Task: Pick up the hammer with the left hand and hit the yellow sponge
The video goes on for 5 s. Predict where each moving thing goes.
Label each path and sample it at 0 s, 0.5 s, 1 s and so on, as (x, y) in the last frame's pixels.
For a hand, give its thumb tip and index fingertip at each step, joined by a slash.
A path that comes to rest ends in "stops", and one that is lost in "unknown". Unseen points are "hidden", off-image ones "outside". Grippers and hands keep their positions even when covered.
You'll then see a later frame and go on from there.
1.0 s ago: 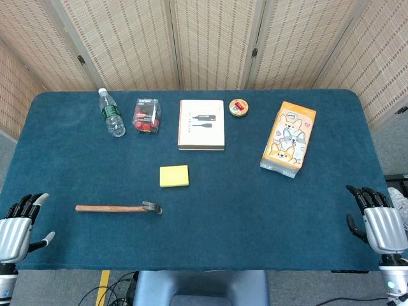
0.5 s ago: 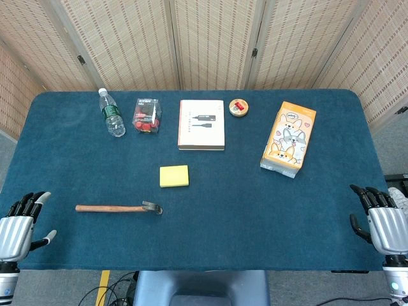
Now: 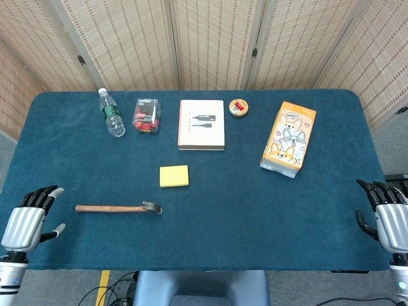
wooden-handled claw hammer: (119, 208) (119, 208) (119, 208) (119, 208) (119, 208) (119, 208) (119, 208) (119, 208) (119, 208) (118, 208) (118, 200)
left robot hand: (64, 225)/(63, 189) (81, 219)/(86, 185) (92, 220)/(101, 188) (109, 219)/(119, 193) (120, 216)/(130, 196) (126, 216)/(134, 200) (128, 216)/(136, 202) (129, 215)/(136, 203) (129, 214)/(135, 204) (130, 213)/(135, 203) (133, 204)/(137, 193)
right robot hand: (358, 210)/(357, 180) (361, 212)/(360, 181) (361, 208)/(360, 178) (363, 208)/(361, 178) (364, 209)/(362, 178) (364, 209)/(363, 178) (365, 209)/(364, 179) stops

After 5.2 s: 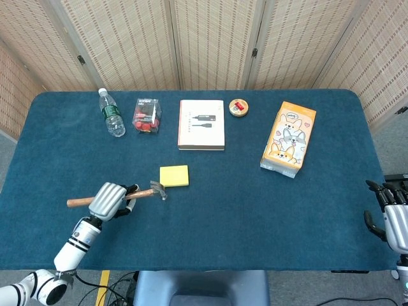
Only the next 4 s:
wooden-handled claw hammer: (119, 196) (130, 181) (128, 171) (133, 172) (134, 173) (132, 174) (136, 192) (132, 205) (137, 201)
left robot hand: (135, 200)/(138, 189) (146, 185)/(150, 174) (145, 176)/(149, 166) (149, 176)/(154, 167) (151, 177)/(156, 168) (149, 178)/(154, 169) (149, 197)/(155, 188) (146, 210)/(157, 184) (144, 214)/(144, 176)
right robot hand: (367, 211)/(366, 181) (370, 213)/(371, 183) (371, 214)/(371, 183) stops

